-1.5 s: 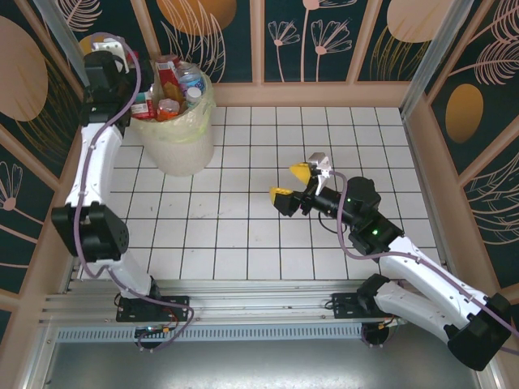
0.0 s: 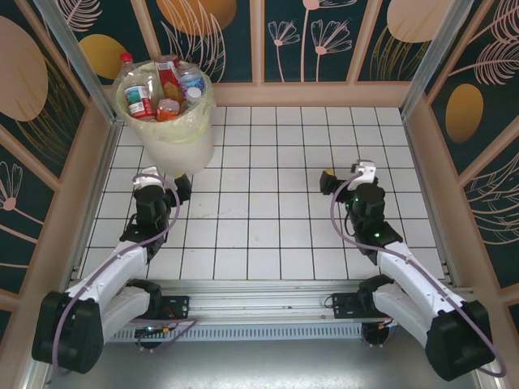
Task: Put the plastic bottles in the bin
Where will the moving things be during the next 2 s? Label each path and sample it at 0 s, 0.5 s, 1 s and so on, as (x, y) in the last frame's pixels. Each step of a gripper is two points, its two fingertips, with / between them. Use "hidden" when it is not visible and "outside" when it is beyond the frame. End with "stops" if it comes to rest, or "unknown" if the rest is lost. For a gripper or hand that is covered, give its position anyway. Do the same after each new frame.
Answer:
robot's left gripper: (152, 183)/(180, 176) (142, 181)/(172, 174) (136, 181)/(166, 175) (135, 175)/(165, 170) (138, 182)/(167, 177)
robot's right gripper: (329, 170)/(358, 172) (360, 175)/(387, 185) (358, 175)/(385, 183) (355, 174)/(382, 181) (352, 178)/(380, 183)

